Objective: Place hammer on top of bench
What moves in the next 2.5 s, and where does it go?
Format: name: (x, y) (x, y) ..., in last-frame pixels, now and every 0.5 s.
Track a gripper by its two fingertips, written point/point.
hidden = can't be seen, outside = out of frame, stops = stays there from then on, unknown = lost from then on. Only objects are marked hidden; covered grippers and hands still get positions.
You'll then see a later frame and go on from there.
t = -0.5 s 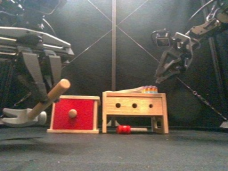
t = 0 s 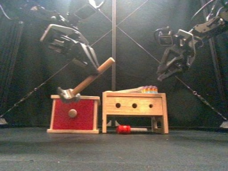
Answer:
wooden-handled hammer: (84, 83) (106, 81) (121, 81) (124, 86) (126, 87) (126, 87)
left gripper: (96, 74)/(99, 71) (117, 75)/(119, 73) (131, 78)/(132, 76) (133, 83)/(134, 81) (132, 81)/(136, 79) (130, 69)/(135, 66)
right gripper: (159, 81)/(157, 74) (162, 83)/(160, 79) (164, 85)/(162, 82) stops

